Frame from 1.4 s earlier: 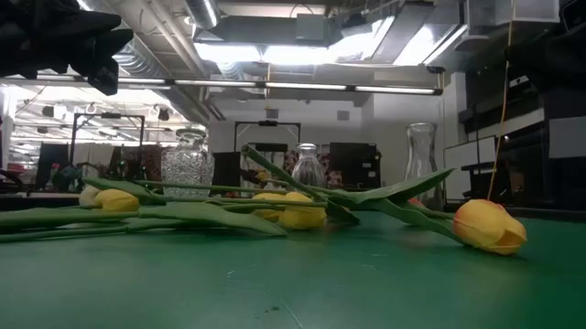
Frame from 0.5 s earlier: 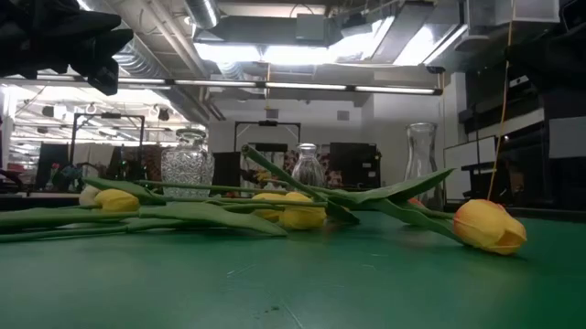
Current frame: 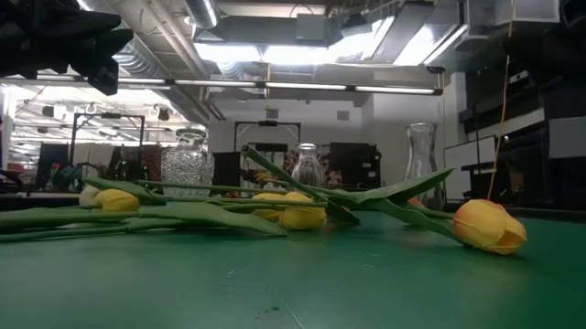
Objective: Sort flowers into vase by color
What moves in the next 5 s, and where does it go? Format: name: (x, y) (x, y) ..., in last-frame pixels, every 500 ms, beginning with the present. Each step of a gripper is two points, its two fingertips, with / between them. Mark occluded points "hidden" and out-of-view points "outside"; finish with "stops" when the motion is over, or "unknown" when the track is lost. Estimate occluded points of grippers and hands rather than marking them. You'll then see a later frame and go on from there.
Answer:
robot's right gripper: (507, 32)/(505, 33) (550, 2)/(546, 4) outside outside outside outside outside outside outside outside outside

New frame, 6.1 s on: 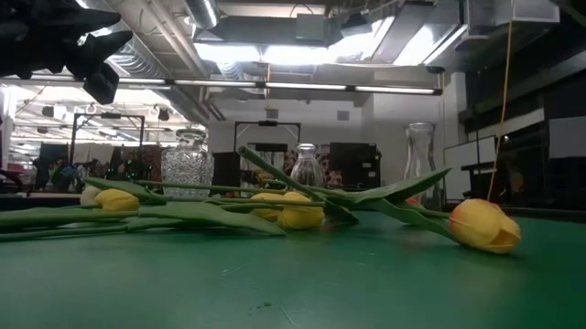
pale peach tulip: (573, 9) (529, 18) (485, 27) (440, 37) (452, 49) (443, 53) (433, 54) (408, 46) (339, 29) (253, 14) (227, 20)
robot's left gripper: (130, 34)/(120, 21) (130, 35)/(120, 21) (131, 36)/(121, 22) (134, 43)/(124, 29) (138, 47)/(130, 34) (146, 57)/(141, 45) (150, 64)/(147, 54) (152, 70)/(150, 60) (151, 69)/(150, 58) (151, 62)/(149, 50) (148, 44)/(143, 29)

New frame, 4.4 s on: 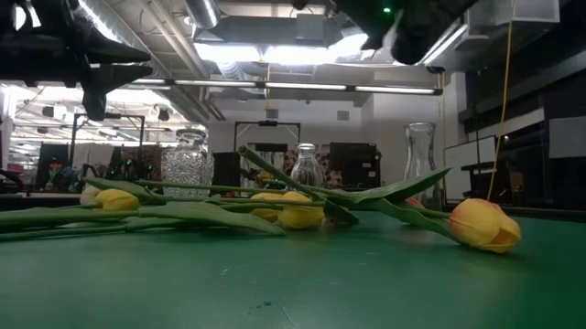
pale peach tulip: (258, 14) (233, 14) (204, 45) (192, 56) (191, 61) (190, 65) (186, 72) (183, 79) (181, 86) (179, 92) (180, 97)
robot's left gripper: (152, 68)/(150, 57) (150, 52)/(146, 39) (149, 49)/(140, 27) (150, 63)/(142, 43) (150, 68)/(142, 49) (150, 69)/(142, 50) (150, 69)/(142, 50) (150, 69)/(142, 50) (150, 69)/(142, 50) (150, 69)/(142, 49) (148, 74)/(140, 53)
robot's right gripper: outside outside outside outside (192, 4)/(192, 5) (188, 16)/(188, 17) (184, 25)/(184, 30) (188, 40)/(187, 45) (186, 49)/(185, 54) (190, 50)/(185, 65) (239, 27)/(223, 48)

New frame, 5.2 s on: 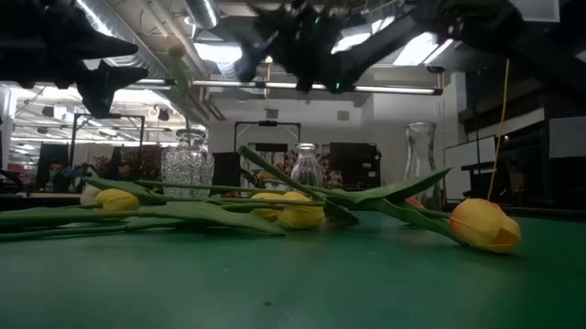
robot's left gripper: (147, 73)/(137, 52) (136, 67)/(120, 44) (128, 48)/(106, 19) (125, 12)/outside (127, 19)/outside (135, 27)/outside outside (172, 27)/outside (157, 18)/outside (150, 30)/outside (154, 37)/(140, 9)
robot's right gripper: outside/(231, 7) outside outside outside outside outside outside outside outside outside outside

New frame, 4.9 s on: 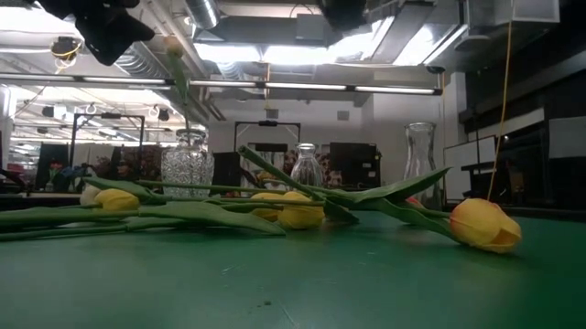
pale peach tulip: hidden hidden hidden hidden hidden (288, 286) (298, 205) (343, 61) hidden hidden hidden
yellow tulip with red-tinged base: (408, 208) (408, 208) (408, 208) (408, 208) (408, 208) (408, 208) (408, 208) (404, 201) (408, 203) (415, 208) (422, 213)
red tulip: (316, 194) (316, 194) (316, 194) (316, 194) (316, 194) (316, 194) (316, 194) (320, 160) (322, 167) (324, 184) (325, 200)
robot's left gripper: (153, 36)/(139, 7) (153, 39)/(139, 12) (155, 41)/(142, 15) (154, 43)/(141, 17) (153, 46)/(140, 21) (148, 51)/(135, 27) (141, 38)/(126, 10) outside outside stops
robot's right gripper: outside outside/(99, 7) outside/(56, 127) outside outside (37, 257)/(43, 256) (33, 99)/(36, 100) outside outside outside outside

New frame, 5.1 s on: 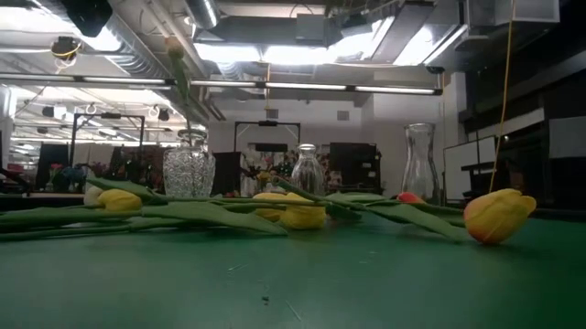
pale peach tulip: hidden hidden hidden hidden (221, 41) (216, 53) (210, 66) (204, 87) (213, 93) (217, 94) (218, 95)
robot's left gripper: outside outside outside outside outside stops
robot's right gripper: outside outside outside outside outside outside (222, 5)/(222, 5) (209, 22)/(210, 30) (197, 37)/(199, 48) (195, 59)/(200, 70) (228, 69)/(234, 77)

